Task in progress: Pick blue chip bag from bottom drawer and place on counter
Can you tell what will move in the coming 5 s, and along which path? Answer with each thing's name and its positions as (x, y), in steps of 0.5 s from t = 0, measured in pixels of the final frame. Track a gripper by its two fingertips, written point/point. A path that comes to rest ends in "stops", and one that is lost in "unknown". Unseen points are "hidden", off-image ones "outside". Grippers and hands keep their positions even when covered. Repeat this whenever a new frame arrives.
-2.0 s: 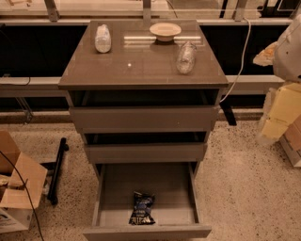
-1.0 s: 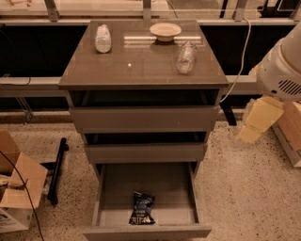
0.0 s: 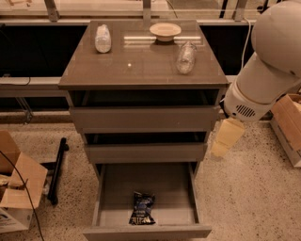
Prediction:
robot gripper with yellow fingers: (216, 158)/(236, 98) (184, 173)/(211, 124) (174, 179)/(203, 134) (170, 179)/(202, 138) (162, 177)/(198, 145) (156, 176)/(195, 152) (155, 177)/(194, 157) (145, 175)/(185, 165) (139, 174)/(178, 172) (137, 177)/(175, 175) (131, 177)/(169, 177)

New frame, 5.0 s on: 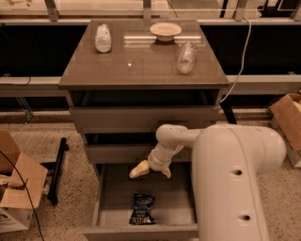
blue chip bag: (142, 209) (142, 209) (142, 209) (142, 209) (143, 209) (144, 210) (142, 210) (146, 205) (155, 202) (167, 194) (179, 173)
robot gripper with yellow fingers: (131, 177)/(169, 177) (128, 184)/(164, 189) (128, 189)/(163, 195) (128, 194)/(162, 202) (130, 199)/(160, 207) (135, 204)/(157, 212) (136, 206)/(150, 211) (141, 199)/(154, 203) (150, 196)/(164, 200) (161, 189)/(177, 191) (173, 168)/(190, 169)

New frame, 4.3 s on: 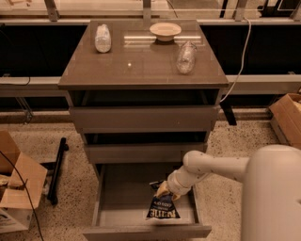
blue chip bag: (162, 201) (175, 180) (188, 159) (197, 144) (195, 137) (190, 114) (174, 90) (152, 67) (138, 41) (135, 29) (133, 26)
robot gripper with yellow fingers: (157, 196)/(173, 199) (169, 175)/(186, 176) (181, 153)/(199, 153) (189, 139)/(207, 138) (187, 133)/(206, 131) (181, 110)/(201, 107) (166, 87)/(186, 83) (145, 65)/(166, 59) (132, 40)/(153, 34) (129, 27)/(150, 21) (126, 23)/(147, 18)

